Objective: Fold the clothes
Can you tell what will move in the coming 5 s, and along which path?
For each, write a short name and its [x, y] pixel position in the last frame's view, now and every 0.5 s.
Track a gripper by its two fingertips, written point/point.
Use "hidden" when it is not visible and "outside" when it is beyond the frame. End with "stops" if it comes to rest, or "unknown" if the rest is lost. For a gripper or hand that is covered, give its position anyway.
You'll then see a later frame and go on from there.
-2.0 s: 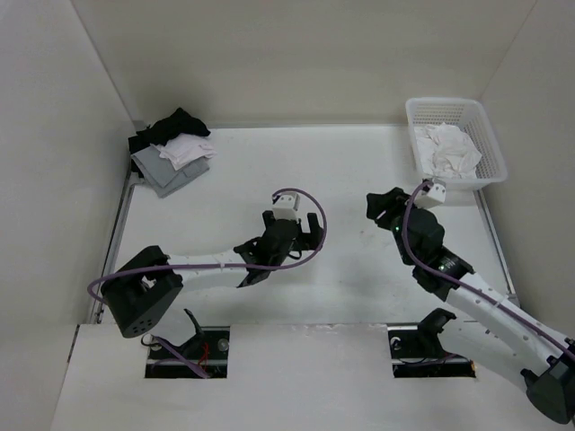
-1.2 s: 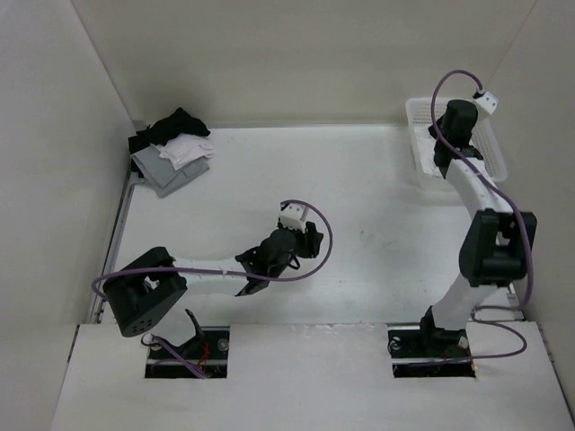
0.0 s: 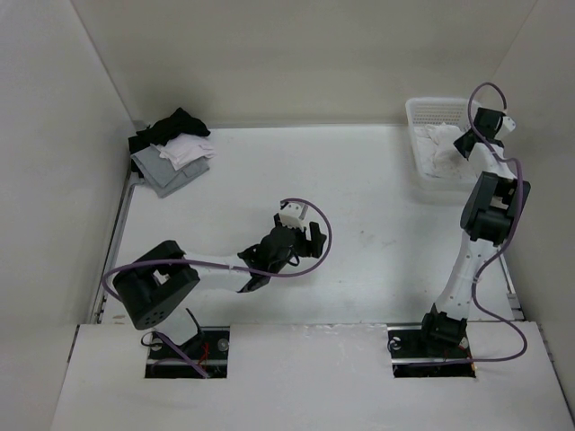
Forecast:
white tank top: [450, 149] [448, 147] [447, 146] [445, 148] [445, 147] [446, 148] [438, 112] [317, 216] [314, 218] [310, 221] [309, 222]
robot's left gripper: [304, 229]/[325, 236] [303, 228]/[325, 234] [281, 208]/[302, 209] [290, 222]/[310, 223] [293, 226]/[313, 226] [293, 226]/[312, 226] [294, 226]/[313, 226] [250, 195]/[268, 189] [231, 220]/[245, 211] [249, 230]/[262, 225] [255, 219]/[268, 216]
robot's right gripper: [463, 149]/[463, 149] [483, 78]/[483, 78] [462, 50]/[464, 51] [444, 143]/[455, 154] [450, 142]/[459, 151] [456, 156]/[456, 156] [468, 91]/[468, 91] [397, 106]/[398, 106] [347, 242]/[348, 242] [327, 256]/[336, 257] [329, 253]/[340, 254]

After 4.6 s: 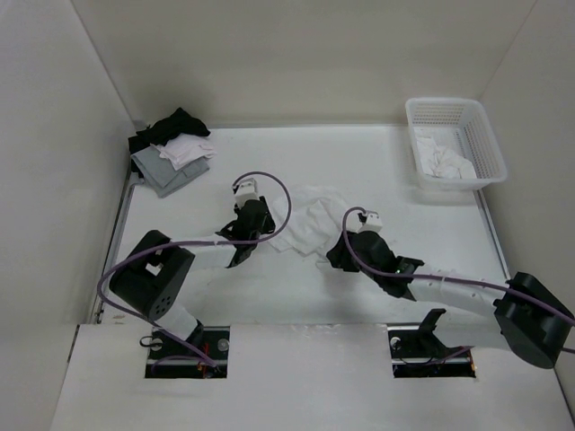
white tank top: [309, 222] [309, 222] [309, 221] [307, 219] [308, 229] [311, 224] [311, 206] [311, 219] [307, 222] stops
robot's left gripper: [260, 216]/[269, 214] [250, 220]/[264, 217] [261, 222]/[265, 221] [250, 189]/[252, 188] [207, 194]/[210, 193] [235, 220]/[238, 219] [229, 229]/[232, 227] [233, 240]/[236, 239] [231, 236]/[233, 235] stops
robot's right gripper: [328, 253]/[338, 255] [329, 259]/[330, 260] [338, 250]/[347, 252] [348, 213]/[348, 213] [365, 180]/[365, 180] [334, 123]/[334, 123] [350, 137]/[350, 137] [344, 170]/[354, 172] [325, 224]/[333, 225] [324, 226]/[330, 227] [328, 226]/[328, 226]

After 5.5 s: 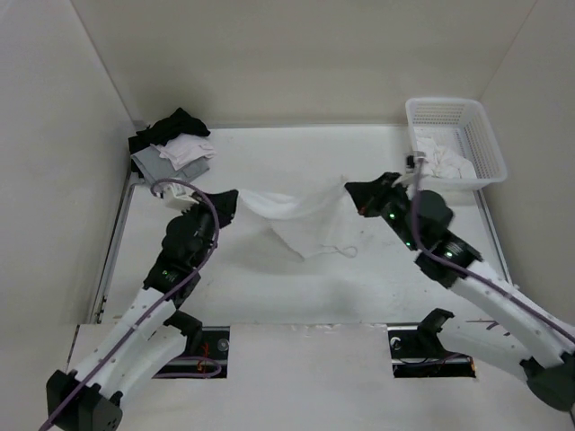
white tank top: [304, 217] [304, 216] [301, 207] [298, 183] [293, 188] [285, 268] [289, 247] [292, 242] stops
robot's left gripper: [233, 191]/[234, 190] [191, 154]/[192, 153] [225, 159]/[227, 157] [208, 99]/[210, 97] [226, 227]/[228, 226] [226, 248]/[228, 246] [231, 201]/[234, 199] [228, 212]/[238, 204] [221, 257]/[232, 250] [227, 257]/[234, 253] [226, 259]/[232, 255]
robot's right gripper: [347, 182]/[347, 182] [404, 167]/[404, 167] [363, 147]/[363, 147] [377, 84]/[377, 84] [355, 245]/[355, 245] [346, 279]/[346, 279] [356, 222]/[356, 222] [343, 225]/[353, 229] [342, 272]/[350, 275] [338, 276]/[344, 279] [339, 276]/[342, 277]

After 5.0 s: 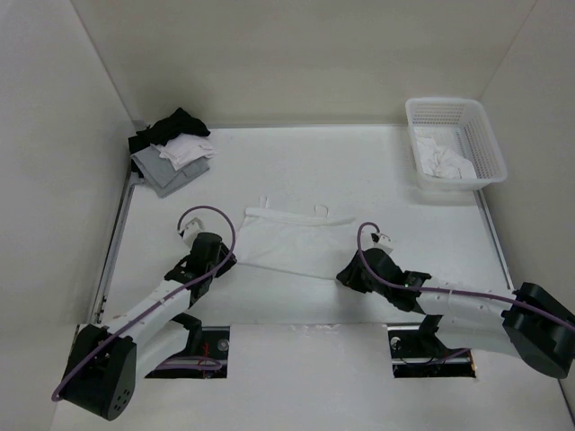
white tank top: [294, 242] [293, 245] [281, 273] [297, 268] [296, 247] [295, 256] [299, 262] [299, 262] [299, 262] [297, 261] [277, 261]
robot's left gripper: [225, 260]/[232, 255] [228, 252]/[230, 250] [203, 221]/[205, 220] [232, 231]/[234, 230] [234, 212]/[236, 210] [229, 249]/[232, 247] [225, 263]/[231, 257] [260, 256]/[268, 254] [255, 245]/[263, 242] [242, 235]/[250, 231] [223, 227]/[230, 222]
robot's right gripper: [338, 276]/[342, 277] [341, 273]/[341, 273] [350, 279]/[350, 279] [361, 252]/[361, 252] [352, 230]/[352, 230] [348, 273]/[348, 273] [347, 282]/[359, 288] [355, 268]/[359, 271] [352, 266]/[352, 266] [336, 246]/[336, 246] [263, 247]/[263, 247]

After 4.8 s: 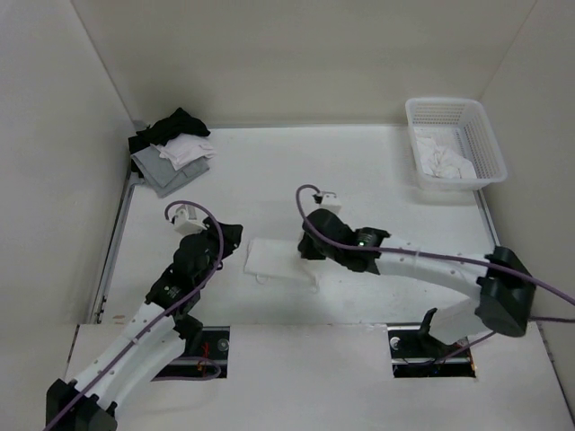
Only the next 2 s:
white tank top: [283, 260] [268, 262] stops
robot's left gripper: [232, 230]/[239, 225] [217, 229]/[224, 224] [218, 235]/[228, 228] [202, 240]/[217, 227] [203, 247]/[220, 231]
robot's right gripper: [300, 246]/[300, 246] [247, 254]/[253, 253] [295, 252]/[295, 252] [353, 237]/[371, 242] [351, 237]/[369, 242]

